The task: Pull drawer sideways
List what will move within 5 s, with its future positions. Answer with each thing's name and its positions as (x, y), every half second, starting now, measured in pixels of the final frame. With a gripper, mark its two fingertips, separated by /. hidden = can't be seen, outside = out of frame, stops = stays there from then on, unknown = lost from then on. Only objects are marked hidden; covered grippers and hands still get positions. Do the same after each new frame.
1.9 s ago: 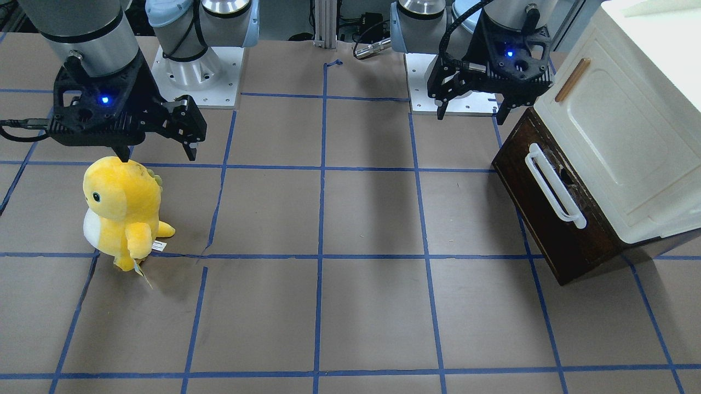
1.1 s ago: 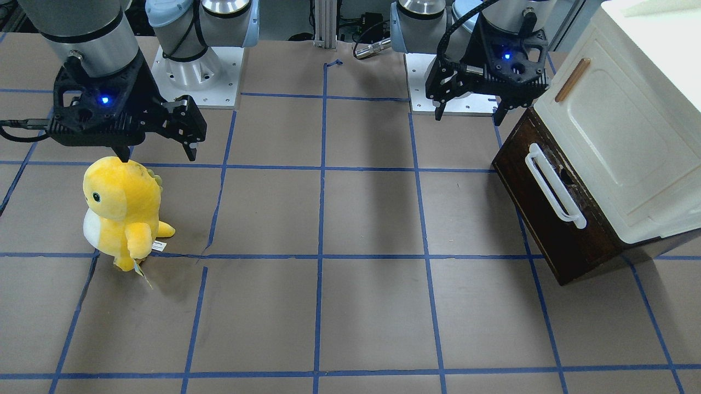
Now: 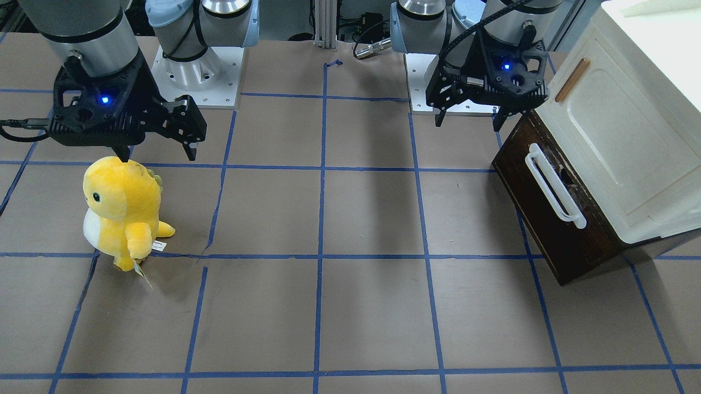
robot's left gripper: (492, 129)/(439, 125) (489, 137)/(438, 134) (494, 159)/(444, 157) (511, 177)/(464, 187) (533, 178)/(490, 197) (541, 182)/(504, 202) (554, 185)/(518, 204) (557, 185)/(524, 204) (553, 187)/(529, 200) stops

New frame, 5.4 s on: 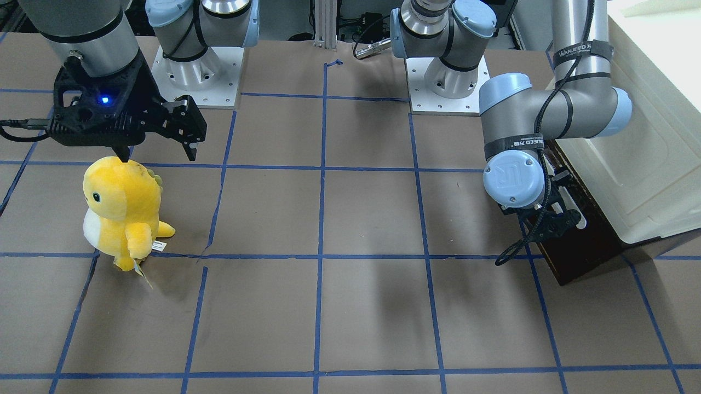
dark wooden drawer with white handle: (606, 186) (606, 186) (605, 186) (604, 187) (603, 187) (600, 188) (597, 189) (591, 191) (585, 193) (576, 196) (566, 199)
robot's left gripper: (553, 187)/(529, 201) (550, 186)/(533, 196) (547, 187)/(537, 192) (546, 185)/(540, 189) (545, 186)/(539, 189) (544, 187)/(538, 191) (539, 189)/(533, 192) (533, 191)/(526, 194) (525, 193)/(519, 197) (517, 196)/(511, 199) (506, 200)/(499, 204)

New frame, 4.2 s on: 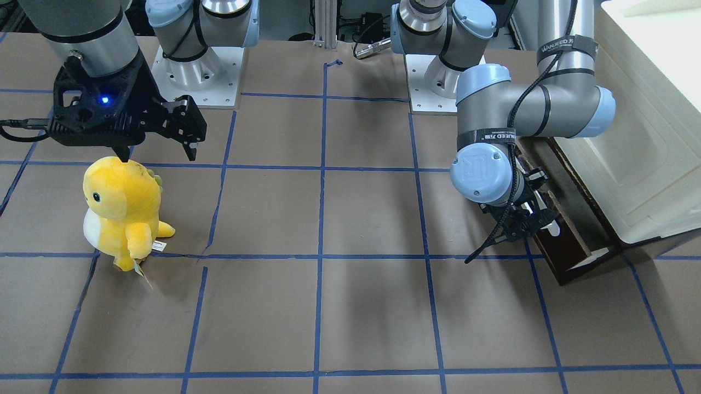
dark wooden drawer with white handle: (583, 194) (573, 197) (563, 200) (553, 203) (546, 205) stops
robot's left gripper: (523, 193)/(517, 197) (513, 197)/(507, 201) (502, 201)/(495, 205) (493, 204)/(487, 208) (483, 206)/(477, 209) (478, 207)/(470, 212) (487, 197)/(452, 216) (484, 172)/(441, 194) (473, 161)/(424, 176) (501, 152)/(447, 158) (521, 150)/(466, 150)

